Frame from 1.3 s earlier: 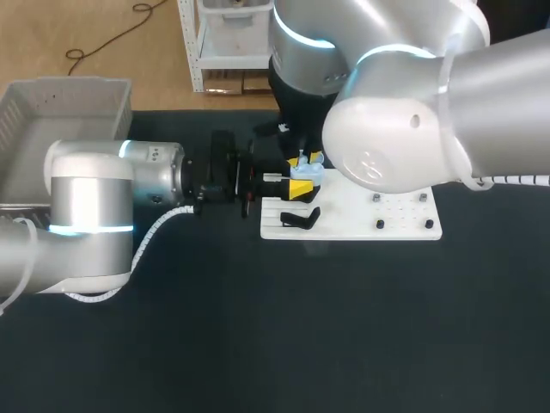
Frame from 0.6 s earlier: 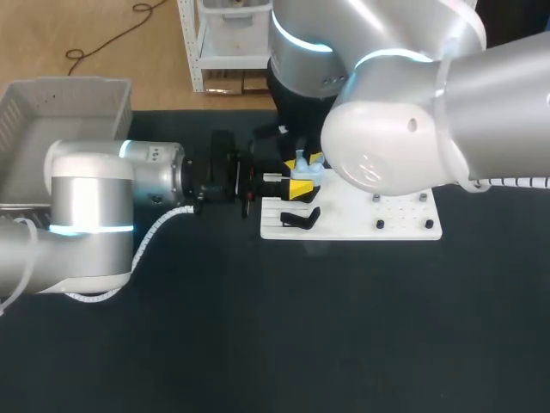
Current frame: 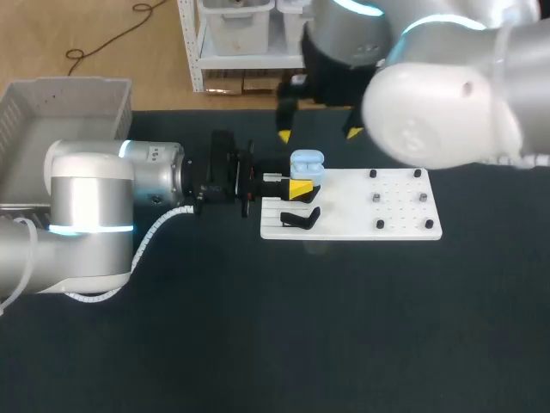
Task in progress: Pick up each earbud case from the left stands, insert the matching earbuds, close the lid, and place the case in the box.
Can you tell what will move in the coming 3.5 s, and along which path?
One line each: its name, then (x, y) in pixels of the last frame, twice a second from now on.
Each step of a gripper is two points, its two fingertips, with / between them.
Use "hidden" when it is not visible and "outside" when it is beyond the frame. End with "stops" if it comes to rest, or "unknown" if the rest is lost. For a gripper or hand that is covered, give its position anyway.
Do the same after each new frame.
light blue earbud case: (307, 170) (307, 170) (307, 170) (305, 171) (289, 149) (231, 103) (155, 112) (79, 120)
robot's left gripper: (311, 171)/(311, 182) (311, 171)/(311, 182) (311, 171)/(311, 182) (311, 171)/(311, 182) (295, 147)/(296, 158) (234, 90)/(236, 102) (139, 72)/(146, 80) (55, 118)/(65, 123)
robot's right gripper: (289, 138)/(345, 135) (320, 133)/(374, 140) (314, 151)/(368, 157) (312, 141)/(367, 147) (350, 120)/(403, 131) (359, 126)/(411, 138) stops

